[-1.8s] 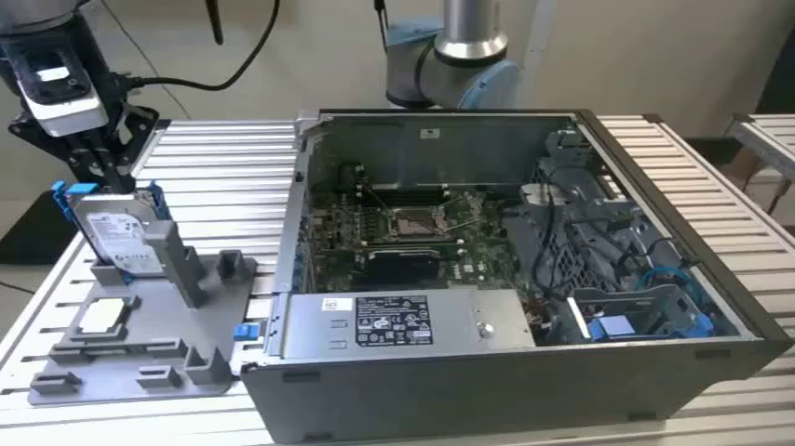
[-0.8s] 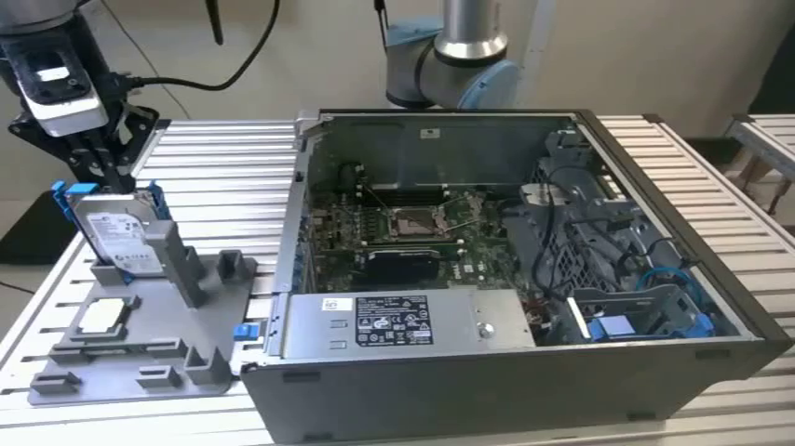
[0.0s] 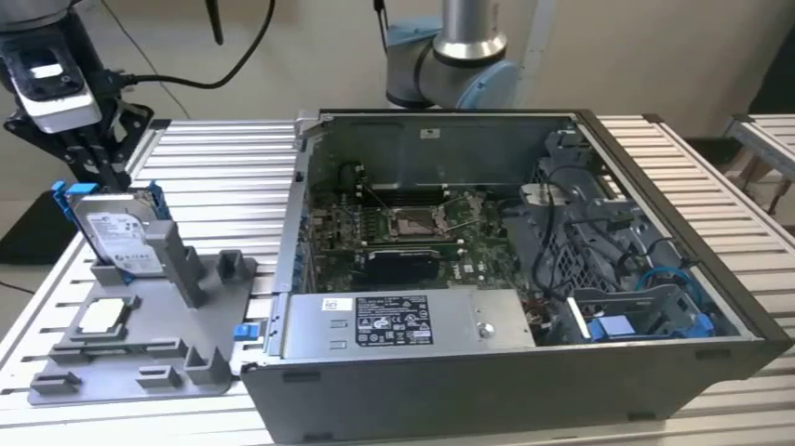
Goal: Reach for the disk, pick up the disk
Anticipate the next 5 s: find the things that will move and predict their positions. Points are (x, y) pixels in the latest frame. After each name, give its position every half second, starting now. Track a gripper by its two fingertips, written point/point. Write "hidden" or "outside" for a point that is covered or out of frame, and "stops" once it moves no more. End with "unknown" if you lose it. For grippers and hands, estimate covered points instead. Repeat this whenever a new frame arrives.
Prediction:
gripper: (135, 198)/(135, 198) (124, 194)/(124, 194) (114, 188)/(114, 188) (104, 186)/(104, 186) (96, 186)/(96, 186) (93, 187)/(93, 187) (88, 188)/(88, 188) stops

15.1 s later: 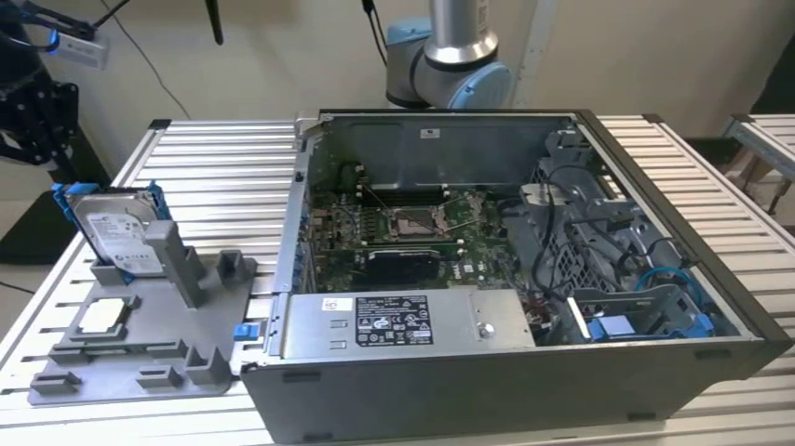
gripper: (81, 193)/(81, 193) (84, 193)/(84, 193) (97, 161)/(59, 212) (99, 162)/(62, 213) (103, 163)/(68, 214) (105, 167)/(72, 217) (106, 172)/(76, 222) (107, 177)/(80, 227) (108, 182)/(84, 232) (109, 188)/(88, 238) (111, 194)/(91, 244)

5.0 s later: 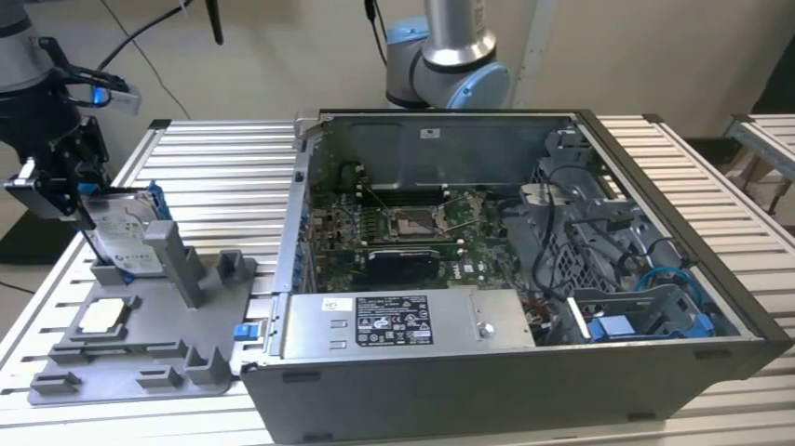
gripper: (111, 194)/(91, 244) (113, 199)/(95, 249) (115, 203)/(98, 253) (116, 204)/(99, 254) (117, 206)/(99, 255) (117, 207)/(100, 256) (118, 207)/(101, 257) (118, 208)/(101, 258) (116, 224)/(108, 249) (114, 239)/(114, 239) (114, 239)/(114, 239)

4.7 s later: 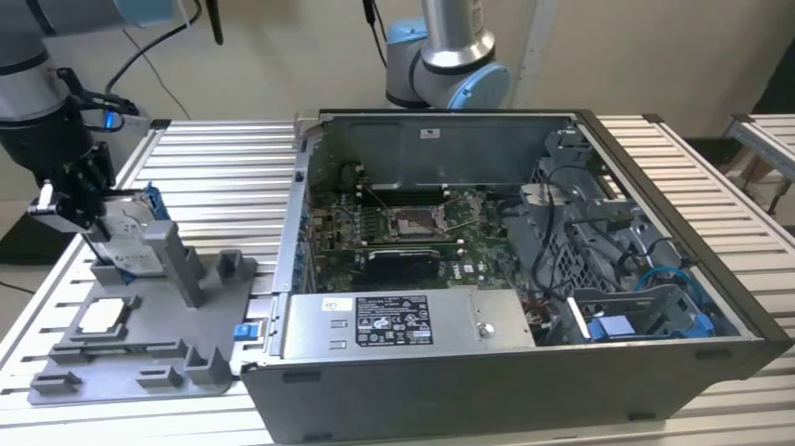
hard disk in blue caddy: (124, 233) (125, 231) (125, 230) (125, 230) (125, 230) (125, 230) (125, 229) (123, 225) (121, 221) (119, 217) (117, 213)
gripper: (114, 239)/(114, 239) (114, 239)/(114, 239) (114, 239)/(114, 239) (114, 239)/(114, 239) (114, 239)/(114, 239) (114, 239)/(114, 239) (114, 239)/(114, 239) (113, 237)/(113, 237) (110, 232)/(110, 232) (107, 227)/(107, 227) (104, 222)/(104, 222)

